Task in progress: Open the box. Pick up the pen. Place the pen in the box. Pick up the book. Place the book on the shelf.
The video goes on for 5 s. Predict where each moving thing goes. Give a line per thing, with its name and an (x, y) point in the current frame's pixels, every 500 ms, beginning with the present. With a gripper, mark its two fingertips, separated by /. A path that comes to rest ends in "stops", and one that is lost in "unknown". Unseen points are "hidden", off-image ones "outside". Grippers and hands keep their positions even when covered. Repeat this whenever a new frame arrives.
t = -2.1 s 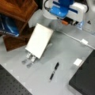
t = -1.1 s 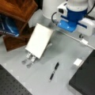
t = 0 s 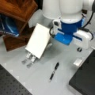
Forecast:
gripper: (66, 44)/(79, 50) (67, 49)/(80, 54) (66, 54)/(78, 57) (65, 58)/(76, 59) (68, 61)/(78, 61) (70, 62)/(80, 61) (73, 63)/(83, 62) (75, 63)/(84, 62) (75, 63)/(84, 62) (75, 63)/(84, 62) (76, 63)/(81, 63)

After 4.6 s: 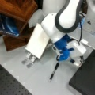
black box lid with white tab: (88, 76) (88, 76) (88, 76) (88, 75) (89, 74) (91, 75) (92, 76) (93, 77) hidden hidden hidden
gripper: (75, 63)/(84, 62) (77, 63)/(80, 63) (78, 63)/(78, 63) (79, 62)/(80, 62) (81, 59)/(82, 59) (84, 57)/(85, 56) (90, 55)/(91, 55) outside outside outside outside

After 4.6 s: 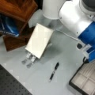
gripper: outside outside outside outside outside outside outside outside (89, 47)/outside (78, 42)/(93, 46) (69, 37)/(84, 43)

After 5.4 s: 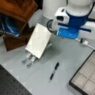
gripper: (65, 38)/(81, 42) (58, 40)/(74, 41) (54, 48)/(70, 45) (51, 55)/(66, 52) (49, 60)/(63, 57) (47, 67)/(60, 64) (46, 68)/(59, 65) (47, 70)/(60, 67) (47, 70)/(60, 68) (47, 71)/(60, 68) (48, 71)/(60, 69)

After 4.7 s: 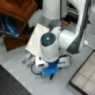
black and silver pen: (54, 72) (54, 72) (54, 72) (55, 71) (56, 70) (57, 68) (59, 65) (61, 59) (66, 56) (76, 56) (85, 58)
gripper: (47, 71)/(60, 69) (48, 71)/(60, 69) (48, 72)/(60, 69) (50, 71)/(56, 71) (53, 71)/(54, 71) (56, 69)/(58, 69) (58, 64)/(60, 64) (60, 58)/(62, 58) (65, 54)/(67, 55) (75, 55)/(77, 56) (84, 57)/(86, 58)

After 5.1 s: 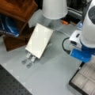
black and silver pen: (87, 58) (90, 64) (93, 71) (93, 77) (93, 78) (93, 79) stops
gripper: (85, 57)/(87, 59) (92, 62)/(93, 63) outside outside outside (93, 69)/outside (90, 64)/outside (83, 58)/outside (75, 50)/(90, 57) (66, 43)/(81, 49) (60, 40)/(75, 45)

